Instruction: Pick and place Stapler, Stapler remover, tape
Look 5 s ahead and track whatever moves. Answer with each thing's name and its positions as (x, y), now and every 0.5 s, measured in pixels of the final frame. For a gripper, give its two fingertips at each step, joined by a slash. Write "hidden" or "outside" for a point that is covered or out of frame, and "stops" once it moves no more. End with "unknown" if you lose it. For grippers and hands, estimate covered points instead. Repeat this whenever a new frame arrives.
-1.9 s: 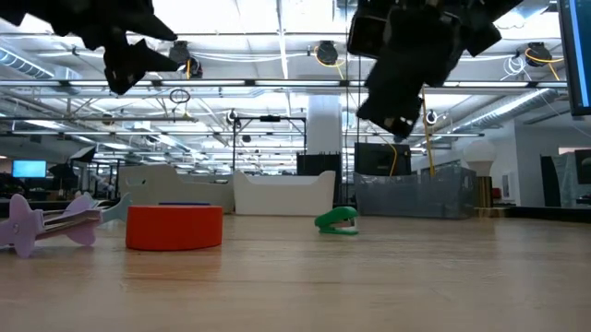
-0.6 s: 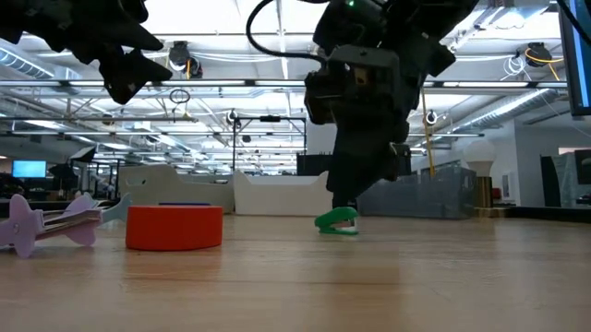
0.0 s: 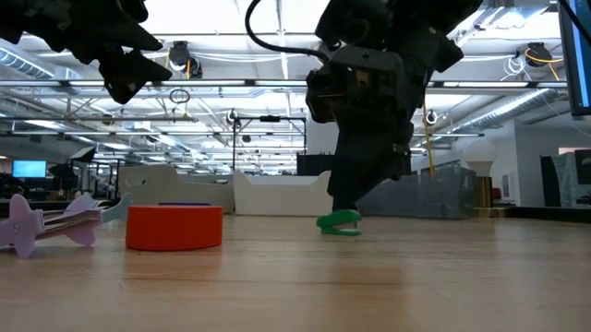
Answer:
robot's left gripper: (171, 76)/(160, 49) (169, 79)/(158, 53) (168, 79)/(157, 53) (169, 79)/(157, 53) (169, 79)/(157, 53) (169, 79)/(157, 53) (171, 81)/(160, 55) (175, 83)/(166, 60) stops
robot's right gripper: (332, 194)/(339, 206) (336, 193)/(344, 205) (338, 169)/(346, 184) (357, 162)/(365, 190) (350, 164)/(359, 196) (344, 176)/(356, 204) (348, 190)/(361, 214) (345, 200)/(359, 219) (347, 208)/(359, 223) (354, 214)/(361, 222) (359, 217)/(363, 222)

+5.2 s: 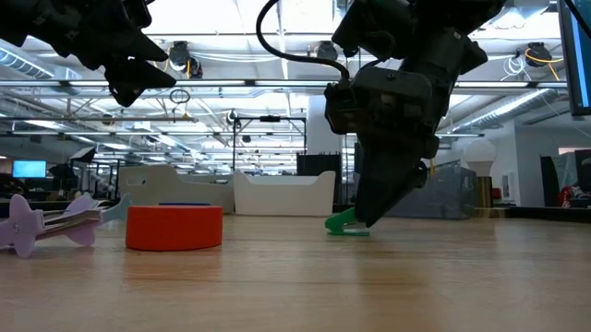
small green stapler: (347, 221) (347, 221) (346, 221) (345, 221) (337, 201) (298, 109) (280, 57) (282, 41) (281, 41) (277, 39) (276, 37)
robot's left gripper: (175, 83)/(166, 59) (175, 83)/(166, 59) (175, 83)/(166, 59) (175, 83)/(166, 59) (178, 76)/(170, 50) (189, 49)/(180, 18) (224, 49)/(218, 17) (265, 54)/(262, 23) (266, 53)/(262, 19) (272, 56)/(269, 24) (273, 51)/(270, 20)
robot's right gripper: (358, 216)/(364, 223) (355, 213)/(363, 223) (356, 214)/(361, 222) (351, 212)/(354, 217) (350, 200)/(352, 205) (299, 88)/(301, 98) (287, 46)/(288, 58) (290, 30)/(289, 43) (289, 31)/(288, 44) (285, 28)/(285, 41) (284, 26)/(284, 39)

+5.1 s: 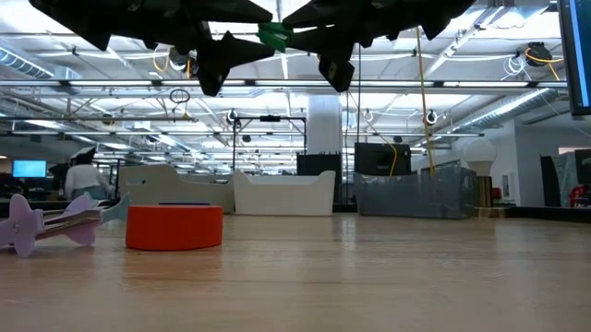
small green stapler: (276, 37) (276, 37) (274, 48) (248, 80) (213, 115) (200, 156) hidden hidden hidden hidden hidden
robot's left gripper: (273, 51)/(270, 20) (273, 43)/(271, 29) (270, 50)/(269, 39) (245, 108)/(246, 102) (195, 106)/(200, 106) (197, 157)/(202, 158) (201, 182)/(206, 182) (199, 188)/(204, 188) stops
robot's right gripper: (284, 26)/(284, 39) (285, 26)/(284, 40) (287, 26)/(286, 45) (314, 26)/(309, 58) (327, 47)/(323, 78) stops

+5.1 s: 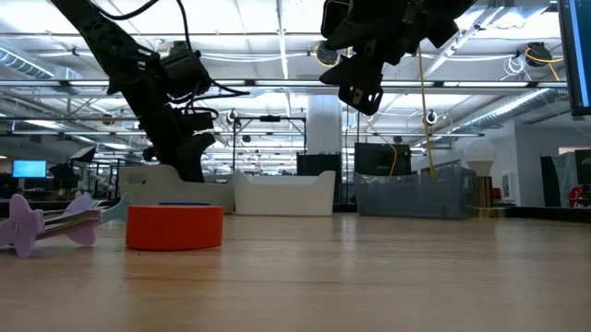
robot's left gripper: (199, 188)/(205, 189) (199, 179)/(210, 179) (216, 82)/(225, 69) (191, 7)/outside (136, 79)/(148, 45) (38, 136)/(66, 122) outside outside outside outside outside
robot's right gripper: (326, 48)/(323, 78) (327, 48)/(323, 79) (327, 48)/(323, 78) (327, 49)/(322, 78) (325, 46)/(320, 75) (323, 58)/(321, 83) (371, 44)/(366, 65) (417, 23)/(406, 48) (426, 29)/(414, 54) stops

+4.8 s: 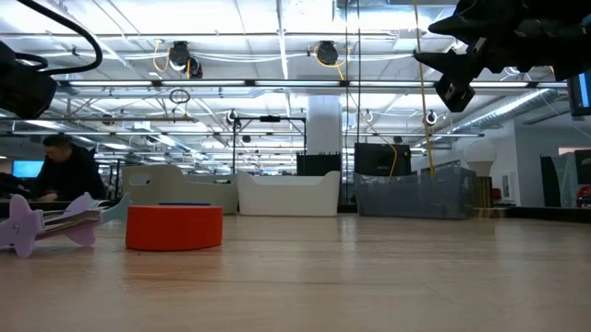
blue tape roll: hidden hidden hidden hidden hidden (1, 196) (127, 66) (226, 7) hidden hidden hidden
robot's left gripper: outside outside outside outside outside outside (139, 41)/(141, 36) outside outside outside outside
robot's right gripper: (426, 31)/(415, 57) (426, 32)/(415, 57) (426, 31)/(415, 57) (426, 30)/(415, 56) (425, 30)/(415, 57) (425, 30)/(415, 57) (414, 38)/(407, 62) outside/(391, 14) outside outside outside

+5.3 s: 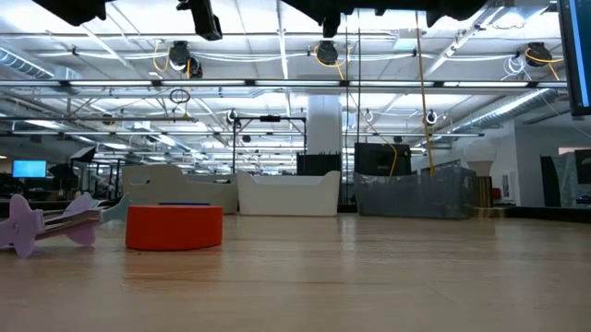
blue tape roll: hidden hidden hidden (300, 23) (352, 80) (395, 145) (425, 183) (433, 191) (440, 200) (438, 208) (438, 208)
robot's left gripper: outside outside outside outside (268, 26)/(268, 4) (263, 24)/(260, 2) (248, 24)/(246, 7) (249, 48)/(249, 34) (248, 58)/(249, 46) stops
robot's right gripper: outside outside outside (288, 9)/(288, 12) (363, 83)/(363, 83) (393, 145)/(394, 144) (427, 176)/(427, 175) (441, 179)/(440, 178) (447, 187)/(446, 186) (441, 188)/(439, 186) (421, 157)/(420, 154)

